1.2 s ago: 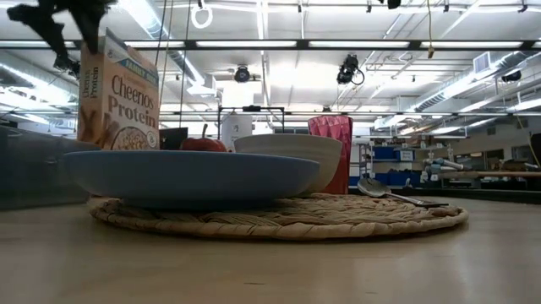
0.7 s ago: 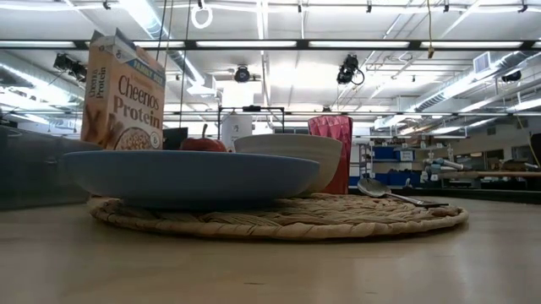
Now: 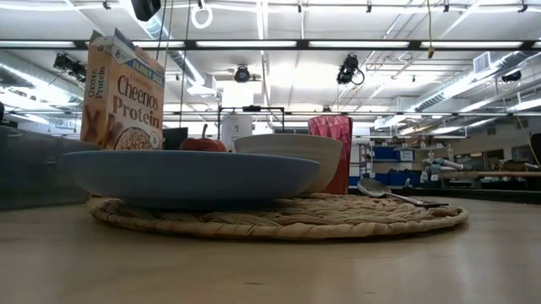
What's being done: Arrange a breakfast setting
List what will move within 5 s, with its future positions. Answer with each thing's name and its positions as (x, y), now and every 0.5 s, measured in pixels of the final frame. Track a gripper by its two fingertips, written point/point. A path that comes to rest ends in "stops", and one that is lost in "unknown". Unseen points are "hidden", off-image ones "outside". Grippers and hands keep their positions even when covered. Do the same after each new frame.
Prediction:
robot's left gripper: outside outside (185, 4)/(184, 2) (168, 42)/(167, 41) (142, 66)/(141, 65) (128, 66)/(126, 65) (124, 65)/(122, 64) (125, 52)/(123, 51) stops
robot's right gripper: outside outside outside (426, 17)/(425, 19) (426, 51)/(424, 52) (421, 73)/(420, 74) (421, 77)/(420, 79) stops

